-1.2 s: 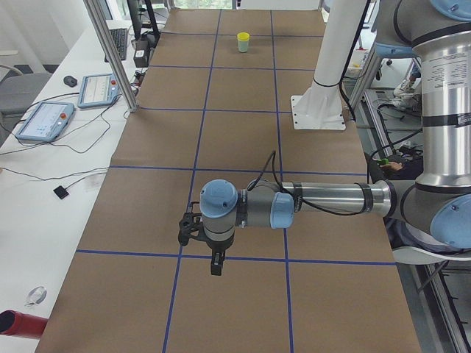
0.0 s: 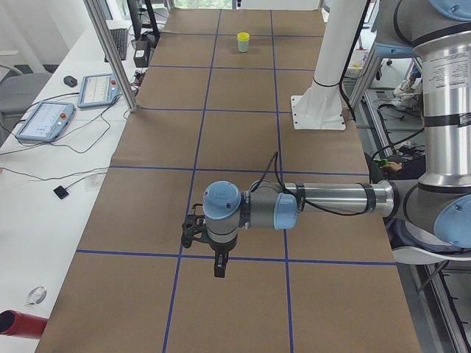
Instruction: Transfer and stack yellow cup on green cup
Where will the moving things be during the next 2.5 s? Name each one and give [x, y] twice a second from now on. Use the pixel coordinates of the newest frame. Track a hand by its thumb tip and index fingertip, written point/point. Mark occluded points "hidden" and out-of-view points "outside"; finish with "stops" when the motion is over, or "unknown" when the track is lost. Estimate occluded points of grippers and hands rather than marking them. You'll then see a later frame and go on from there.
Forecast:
green-handled reacher tool: [375, 163] [378, 150] [379, 140] [380, 136] [383, 130] [387, 122]
human hand: [388, 163]/[383, 167] [387, 149]/[386, 154] [388, 137]/[387, 144] [392, 133]/[388, 140] [398, 124]/[394, 132] [405, 114]/[402, 123]

